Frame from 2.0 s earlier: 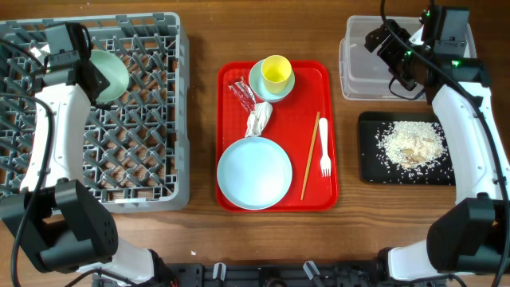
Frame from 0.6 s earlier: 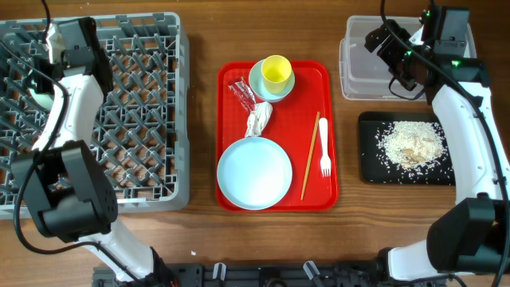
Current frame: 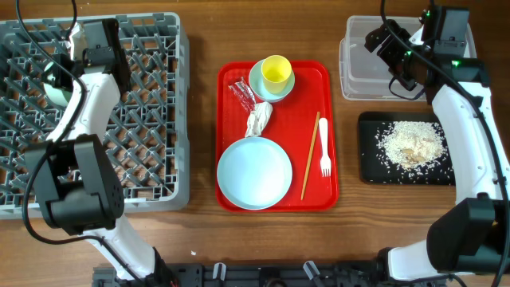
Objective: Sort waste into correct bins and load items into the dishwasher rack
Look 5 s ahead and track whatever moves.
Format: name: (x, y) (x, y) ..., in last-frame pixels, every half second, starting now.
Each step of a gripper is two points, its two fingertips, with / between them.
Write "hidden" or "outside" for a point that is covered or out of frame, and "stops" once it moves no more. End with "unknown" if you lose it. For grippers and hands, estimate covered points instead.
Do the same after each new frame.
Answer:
pale green bowl: (63, 85) (77, 88) (79, 85) (86, 86) (95, 88) (99, 90) (102, 91) (102, 92) (102, 92) (102, 92) hidden
robot's left gripper: (45, 78)/(45, 78) (59, 75)/(79, 81) (83, 90)/(116, 83) (32, 89)/(34, 86) (70, 80)/(71, 78) (108, 78)/(108, 78) (163, 87)/(193, 76) (241, 111)/(279, 114) (248, 111)/(278, 111) (195, 91)/(232, 75) (159, 107)/(187, 76)
robot's right gripper: (368, 37)/(394, 64) (368, 37)/(394, 64) (368, 37)/(394, 64) (368, 37)/(394, 64) (368, 37)/(394, 64) (368, 37)/(394, 64) (368, 37)/(394, 64) (368, 37)/(394, 64) (368, 37)/(394, 64) (368, 37)/(394, 64) (326, 64)/(348, 91)

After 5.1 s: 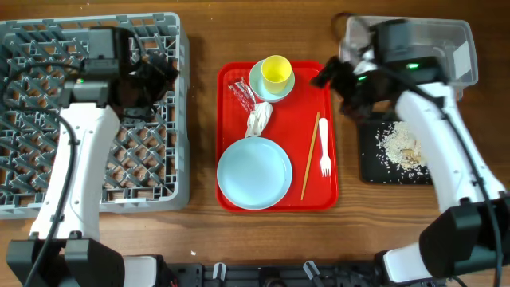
crumpled white napkin: (258, 120) (258, 120) (259, 120) (302, 86) (374, 57) (401, 67) (403, 68) (403, 68) (403, 68) (403, 68) hidden
red wrapper: (245, 99) (245, 99) (244, 99) (244, 100) (244, 101) (244, 101) (244, 101) (244, 101) (244, 100) (300, 62) (386, 30)
robot's right gripper: (310, 83)/(338, 108) (254, 112)/(270, 116) (257, 116)/(267, 119) (272, 88)/(272, 88) (399, 28)/(407, 37) (338, 42)/(363, 56) (246, 112)/(274, 104) (240, 116)/(263, 108) (248, 116)/(250, 116) (258, 64)/(258, 64) (392, 32)/(406, 47)

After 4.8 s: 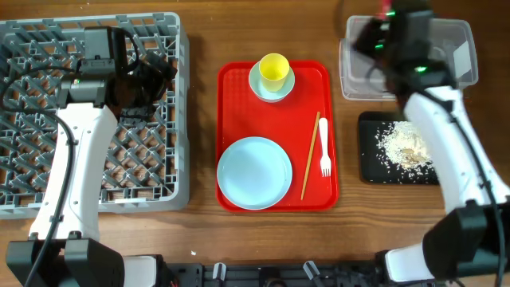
red wrapper: (386, 10) (386, 59) stops
robot's left gripper: (152, 108)/(173, 73) (152, 108)/(173, 73) (152, 108)/(173, 73) (157, 105)/(175, 68) (237, 130)/(275, 116) (237, 104)/(276, 94) (260, 56)/(296, 61) (285, 65)/(310, 75) (280, 74)/(297, 81) (270, 72)/(280, 75) (268, 76)/(278, 79)
robot's right gripper: (371, 29)/(371, 29) (382, 30)/(405, 55) (389, 23)/(412, 46) (390, 23)/(412, 48) (396, 22)/(419, 49) stops

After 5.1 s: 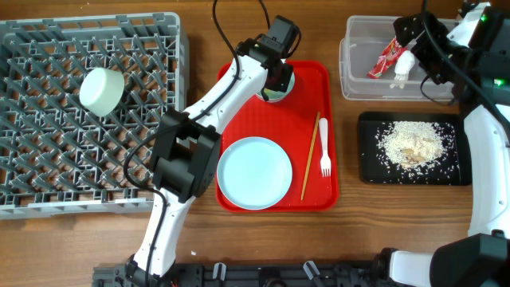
yellow cup: (274, 73) hidden hidden (235, 42) (168, 35) (77, 89) (89, 124) (102, 135) (101, 139) (93, 145) (88, 150)
robot's left gripper: (271, 77)/(275, 79) (278, 76)/(278, 76) (271, 69)/(271, 69) (265, 42)/(265, 41) (168, 21)/(168, 21) (62, 73)/(62, 73) (92, 109)/(92, 109) (104, 121)/(104, 121) (102, 123)/(102, 122) (90, 149)/(92, 123) (58, 150)/(66, 123)

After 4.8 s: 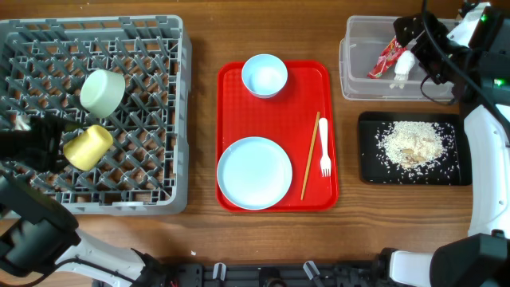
yellow cup: (88, 147) (89, 155) (90, 158) (90, 159) (88, 156) (88, 156) (88, 156) (86, 158) (83, 162) stops
robot's left gripper: (78, 154)/(84, 127) (49, 136)/(54, 124) (96, 132)/(96, 132) (92, 148)/(92, 148) (59, 170)/(59, 170) (93, 128)/(93, 128) (72, 146)/(72, 146) (93, 135)/(93, 135) (92, 145)/(92, 145) (62, 164)/(62, 164) (188, 70)/(220, 58)

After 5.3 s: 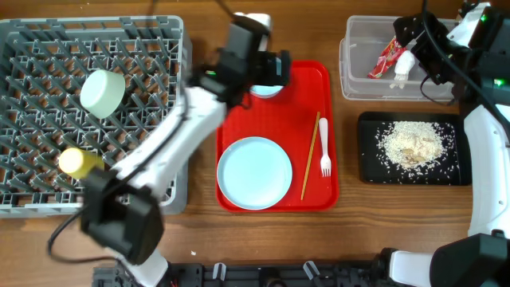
small light blue bowl: (265, 76) (265, 76) hidden hidden hidden hidden (274, 83) (263, 56) (210, 39) (126, 60) (42, 81)
robot's left gripper: (251, 56)/(290, 61) (263, 90)/(297, 100) (267, 108)/(297, 118) (266, 107)/(286, 116) (275, 110)/(275, 110) (281, 102)/(281, 102) (290, 79)/(290, 79) (285, 38)/(285, 38) outside (67, 19)/(67, 19) (30, 58)/(30, 58)

